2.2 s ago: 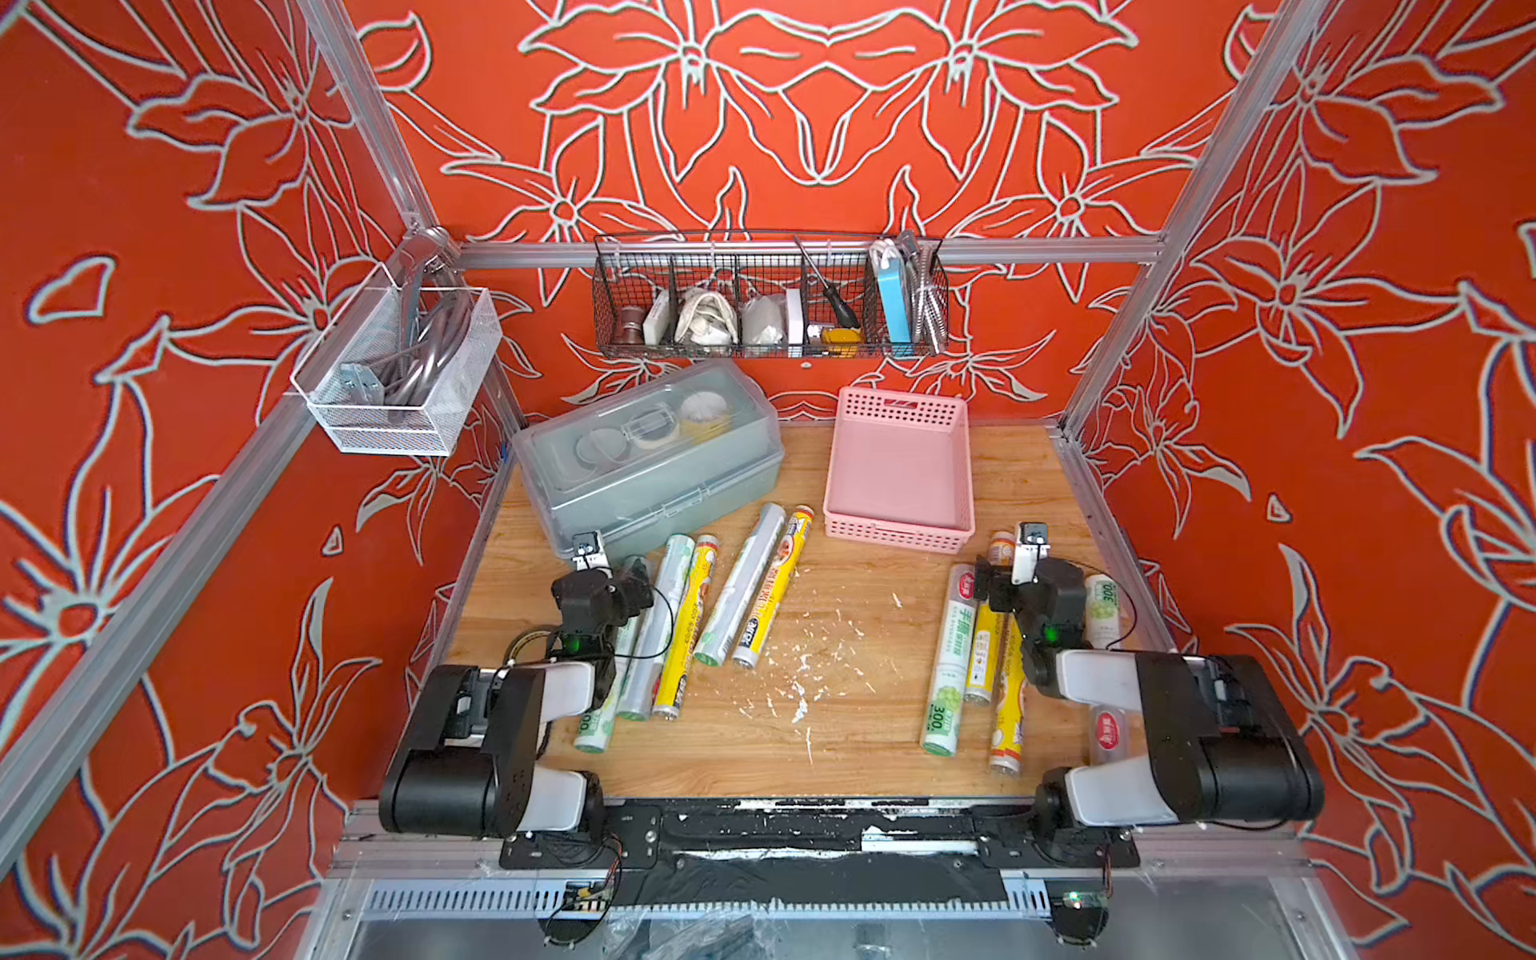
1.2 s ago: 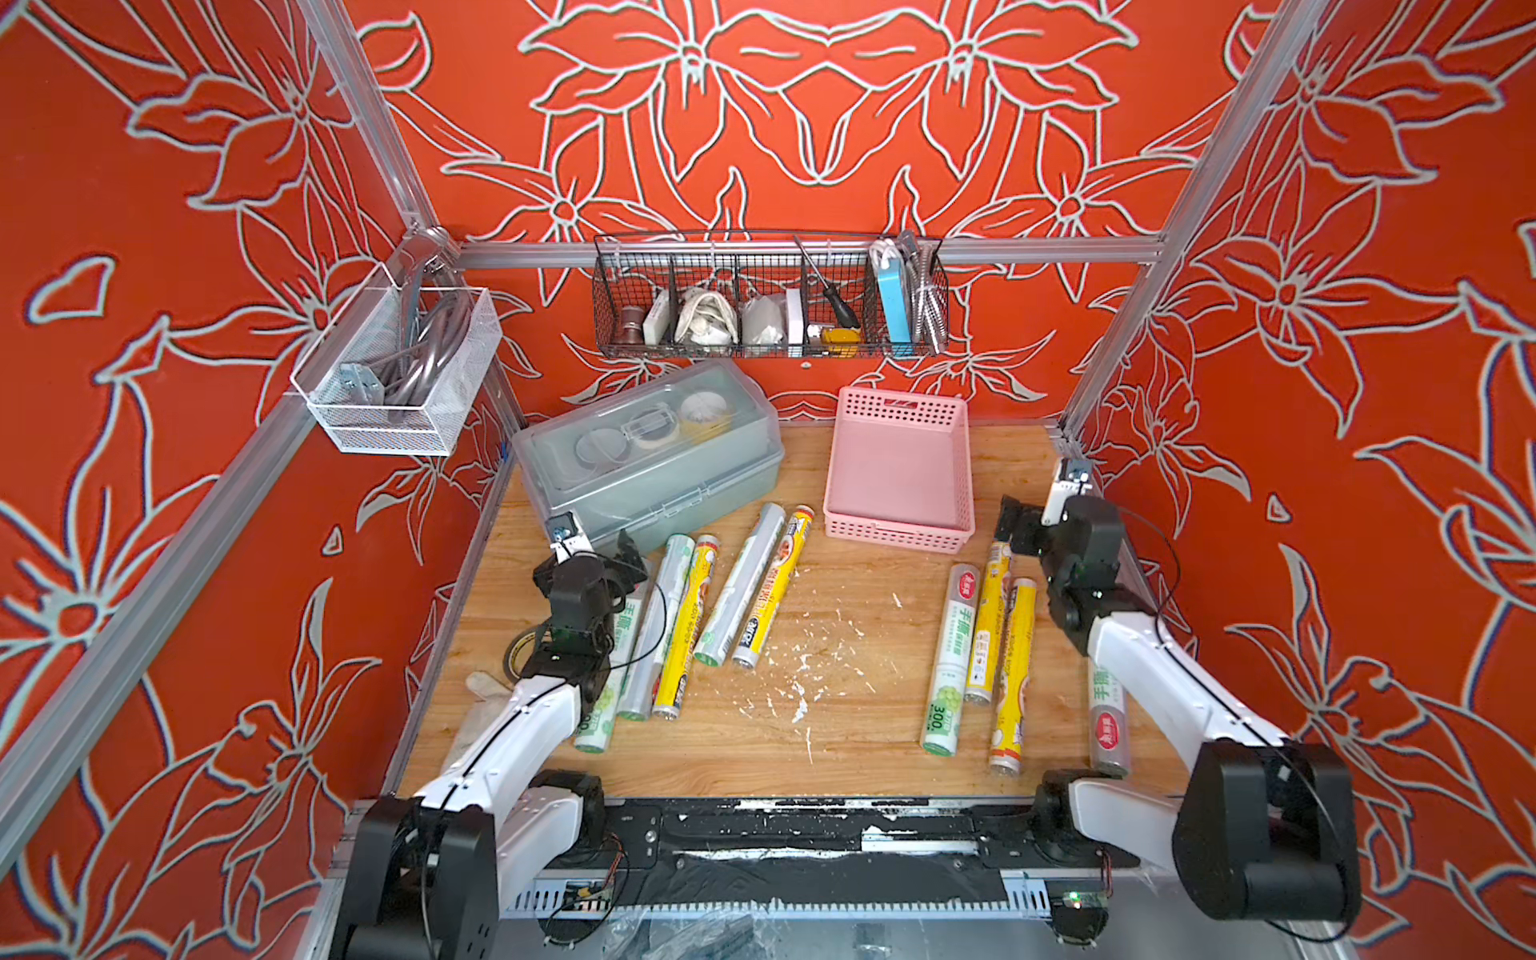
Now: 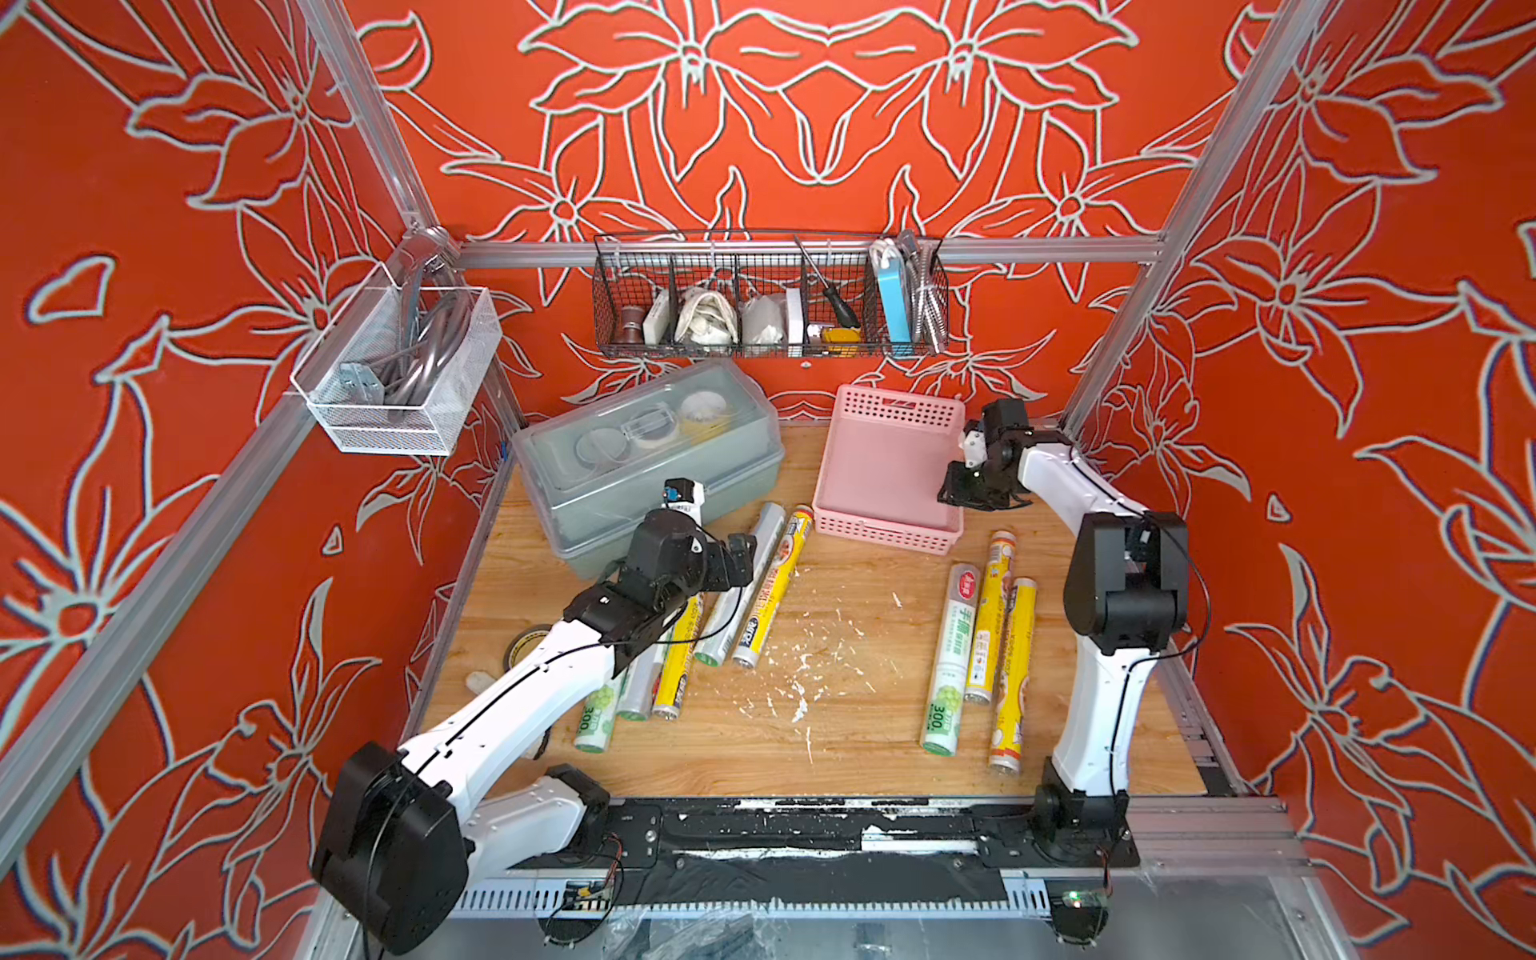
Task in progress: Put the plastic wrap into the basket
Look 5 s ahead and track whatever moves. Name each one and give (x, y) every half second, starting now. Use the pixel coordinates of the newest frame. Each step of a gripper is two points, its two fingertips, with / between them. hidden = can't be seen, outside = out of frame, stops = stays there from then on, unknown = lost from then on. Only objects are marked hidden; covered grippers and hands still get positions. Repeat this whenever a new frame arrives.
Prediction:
pink plastic basket: (890, 468) (878, 481) (868, 506) (861, 540) stops
long yellow plastic wrap roll: (1013, 674) (1013, 674) (1013, 674) (1013, 674) (1013, 674) (1013, 674) (1013, 674) (1013, 674) (1013, 674) (1035, 677) (1051, 679)
robot's left gripper: (700, 545)/(754, 542) (695, 547)/(749, 545) (705, 556)/(759, 552) (754, 552)/(803, 553) (782, 565)/(809, 566) (784, 579)/(801, 579) stops
robot's right gripper: (939, 498)/(957, 501) (930, 529)/(942, 530) (923, 567)/(934, 567) (934, 623)/(946, 622) (949, 620)/(987, 619) (1002, 628)/(1041, 637) (969, 633)/(998, 641) (952, 636)/(981, 643) (937, 637)/(968, 644) (938, 643)/(973, 649) (949, 633)/(979, 637)

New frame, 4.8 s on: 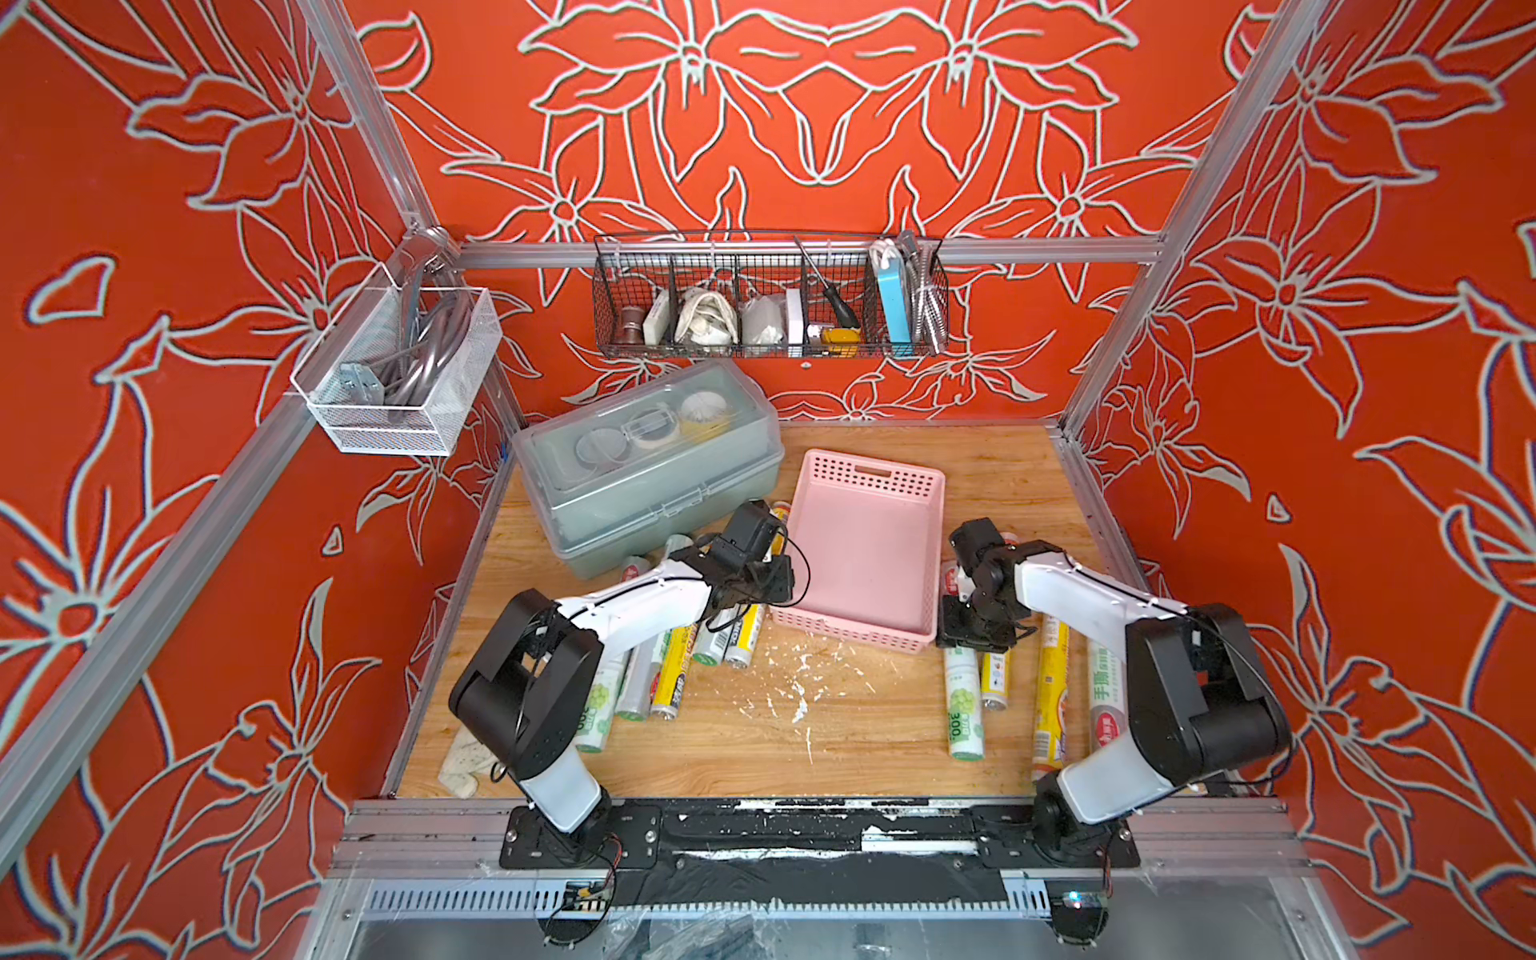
pink plastic basket: (859, 547) (859, 547) (869, 547) (864, 558) (859, 574) stops
green-label plastic wrap roll: (960, 660) (984, 638) (972, 566) (931, 556) (910, 564) (910, 583) (906, 591) stops
robot's left gripper: (778, 583)/(794, 582) (778, 582)/(793, 581) (788, 589)/(794, 588) (785, 600)/(787, 599) (775, 616)/(777, 616) (773, 621)/(776, 621) (771, 619)/(780, 618) (763, 615)/(782, 615) (757, 592)/(782, 592) (714, 575)/(741, 575) (733, 595)/(758, 596)
robot's right gripper: (942, 643)/(971, 648) (965, 620)/(997, 624) (952, 548)/(983, 553) (903, 519)/(931, 525) (895, 553)/(922, 559) (894, 568)/(921, 575) (889, 582)/(917, 587) (894, 565)/(930, 571) (900, 541)/(934, 546) (882, 571)/(913, 572) (879, 582)/(909, 580)

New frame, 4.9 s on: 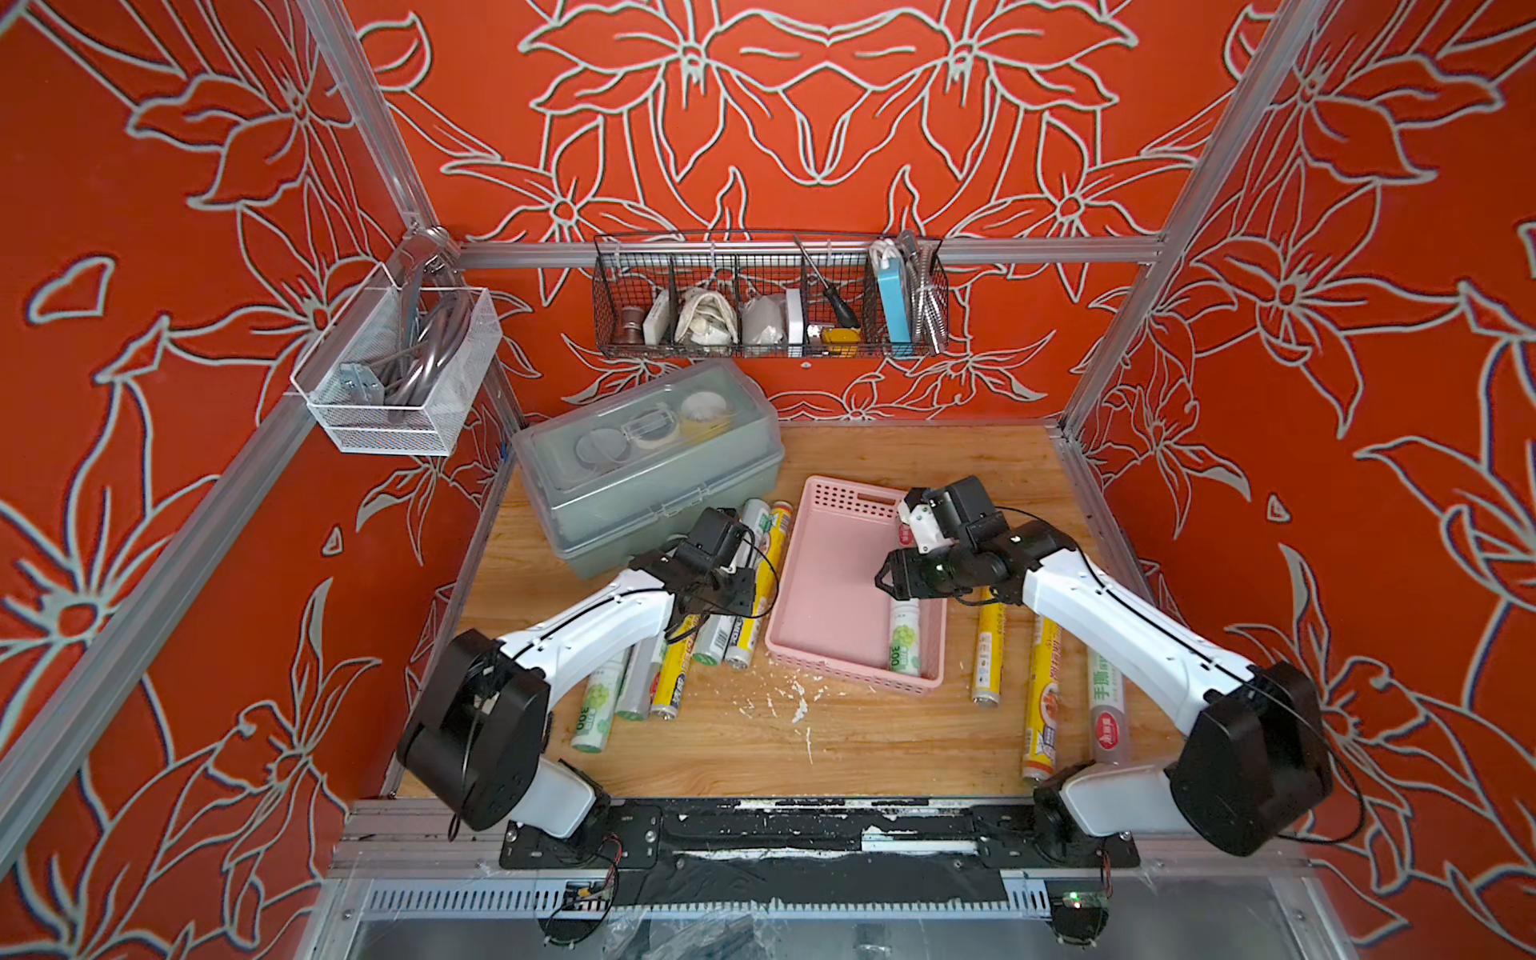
yellow plastic wrap roll: (761, 583) (761, 583) (766, 581) (766, 577) (769, 550) (811, 537) (844, 564) (862, 582) (874, 589) (886, 592) (898, 595)
robot's left gripper: (728, 592)/(753, 594) (749, 598)/(774, 602) (751, 598)/(775, 603) (753, 596)/(774, 600) (743, 568)/(766, 571) (802, 561)/(825, 561) (839, 593)/(862, 593) (852, 599)/(875, 598) (865, 607)/(887, 606) (887, 613)/(909, 613) (885, 618)/(916, 618)
robot's right gripper: (879, 582)/(909, 580) (881, 580)/(912, 577) (889, 579)/(921, 576) (905, 575)/(938, 573) (918, 572)/(951, 571) (938, 578)/(972, 581) (950, 582)/(985, 587) stops

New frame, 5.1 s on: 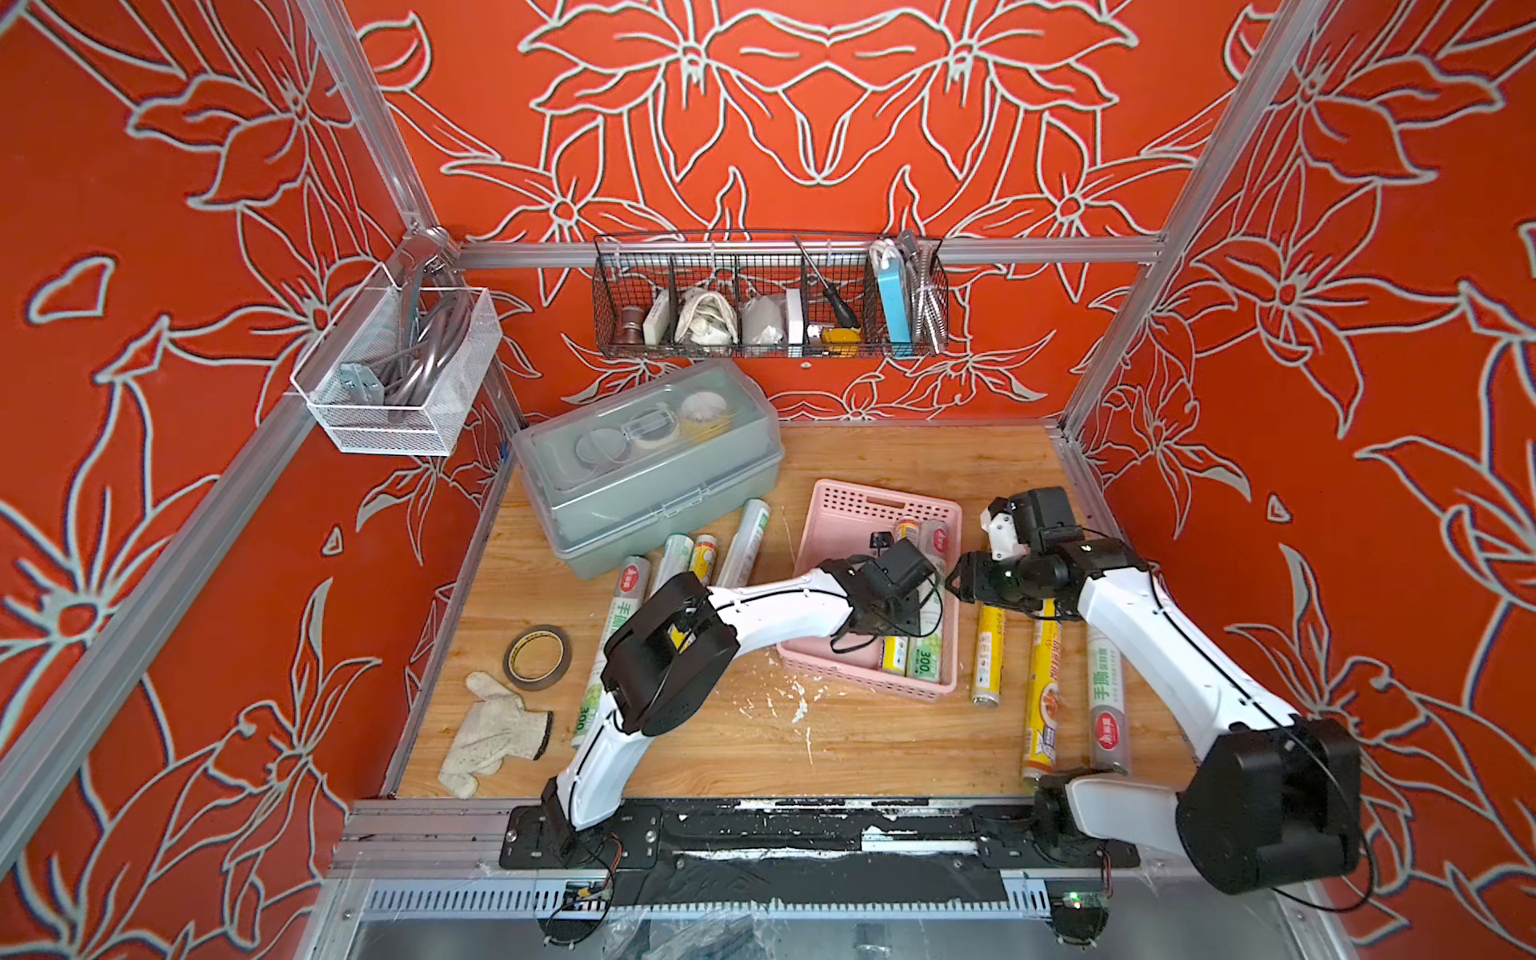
yellow plastic wrap roll: (991, 619) (991, 619) (991, 619) (991, 619) (991, 619) (992, 620) (994, 622) (991, 589) (945, 530) (884, 555) (877, 580)
robot's left gripper: (884, 618)/(915, 618) (871, 582)/(906, 585) (771, 558)/(806, 562) (717, 581)/(752, 583) (718, 581)/(752, 582) (722, 579)/(755, 580) (737, 589)/(770, 588) (734, 585)/(767, 584) (722, 577)/(757, 576) stops
robot's right gripper: (950, 584)/(983, 591) (949, 585)/(983, 591) (934, 586)/(967, 591) (977, 594)/(1019, 603) (977, 613)/(1020, 624) (979, 622)/(1014, 630) (983, 626)/(1009, 631) (990, 597)/(1014, 603) (922, 533)/(944, 540) (866, 564)/(885, 573) (862, 588)/(883, 597)

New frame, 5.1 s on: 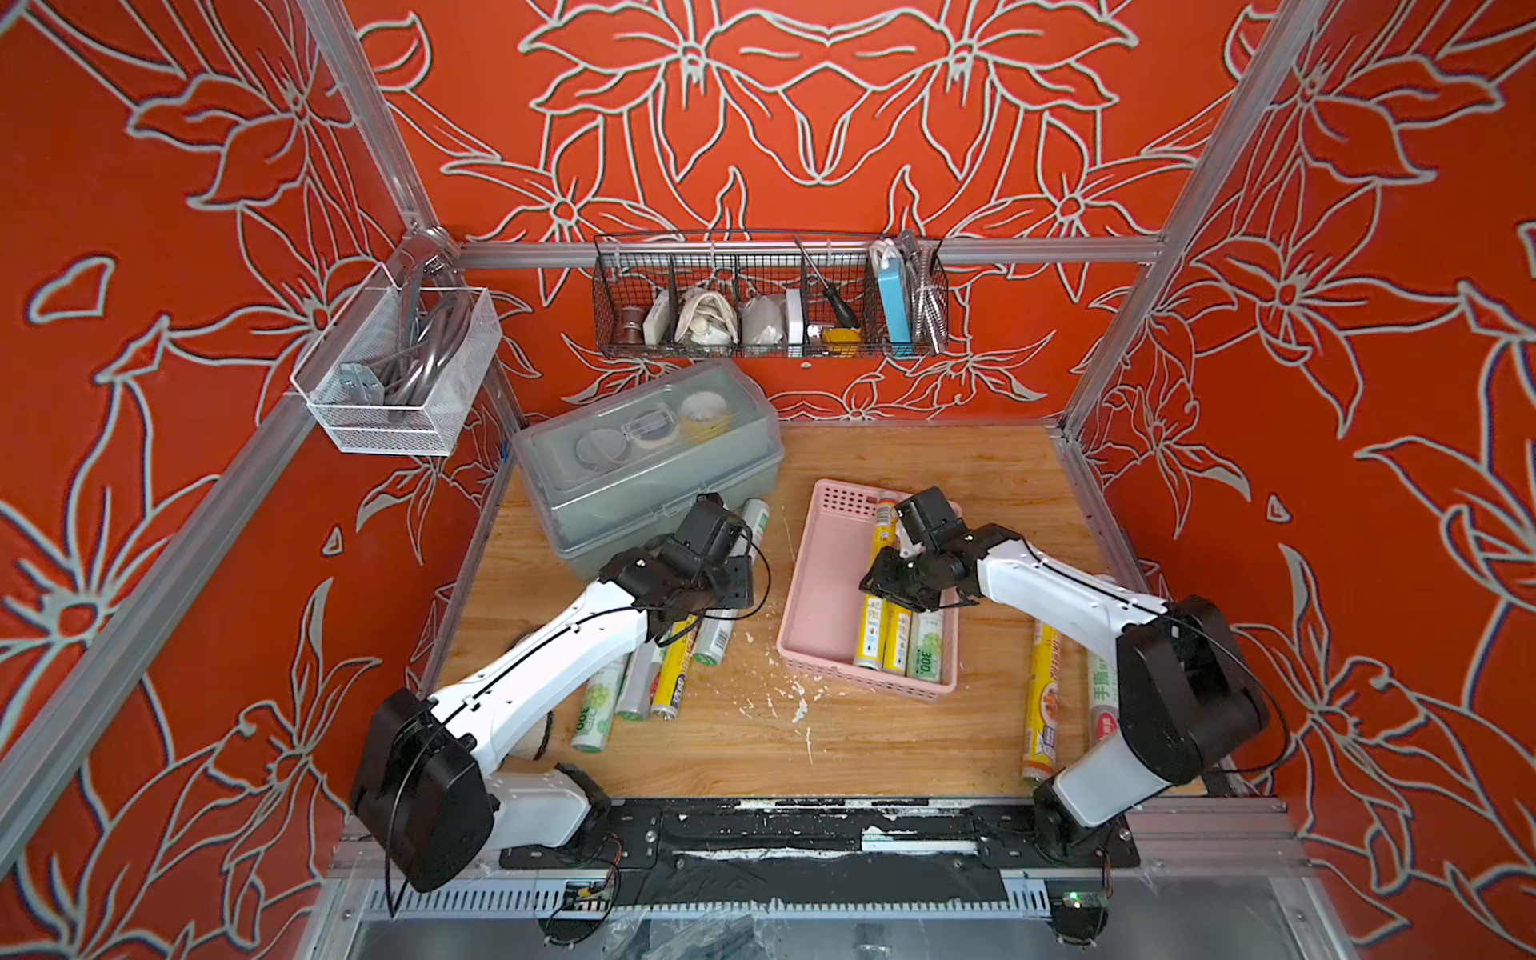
yellow plastic wrap roll: (876, 586) (864, 590) (838, 588) stops
pale green plastic wrap roll: (732, 583) (732, 583) (732, 583) (732, 583) (732, 583) (732, 583) (736, 586) (742, 588) (748, 582) (776, 558) (832, 556)
robot's left gripper: (715, 581)/(750, 580) (714, 587)/(748, 586) (713, 587)/(748, 586) (714, 587)/(749, 589) (718, 586)/(753, 591) (712, 594)/(746, 599) (726, 584)/(759, 589) (731, 583)/(761, 588) (733, 587)/(760, 590) (760, 549)/(790, 554) (823, 557)/(853, 561)
robot's right gripper: (864, 588)/(885, 597) (866, 591)/(893, 600) (861, 580)/(890, 586) (857, 570)/(887, 573) (871, 565)/(903, 565) (886, 561)/(921, 559) (888, 563)/(923, 561) (891, 566)/(926, 564) (895, 568)/(930, 565) (923, 568)/(958, 569) (956, 579)/(991, 583)

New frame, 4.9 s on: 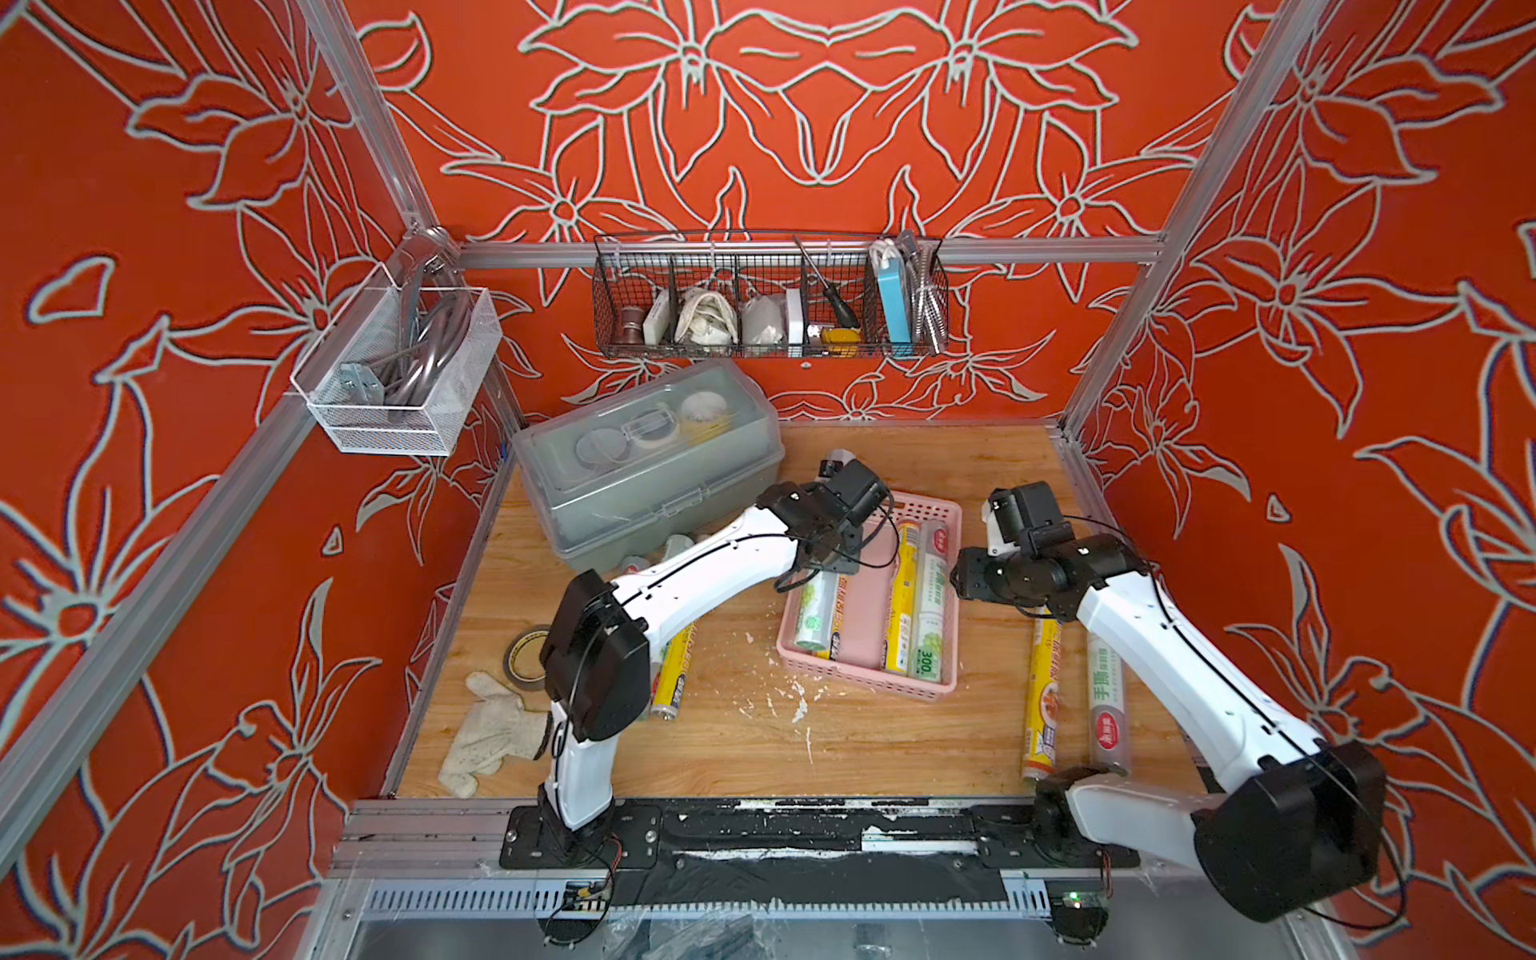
pale green plastic wrap roll: (828, 552) (850, 574) (857, 583) (859, 587) stops
robot's left gripper: (814, 549)/(844, 553) (839, 568)/(868, 572) (847, 573)/(876, 577) (852, 584)/(881, 587) (854, 598)/(882, 602) (853, 593)/(893, 598) (858, 569)/(900, 576) (825, 567)/(868, 578) (775, 581)/(818, 591) (704, 595)/(747, 597) (672, 608)/(713, 605)
robot's right gripper: (955, 578)/(991, 583) (956, 579)/(991, 585) (957, 580)/(992, 585) (957, 580)/(992, 585) (957, 579)/(991, 585) (957, 580)/(991, 585) (955, 582)/(990, 587) (987, 594)/(1032, 599) (1022, 607)/(1076, 616) stops

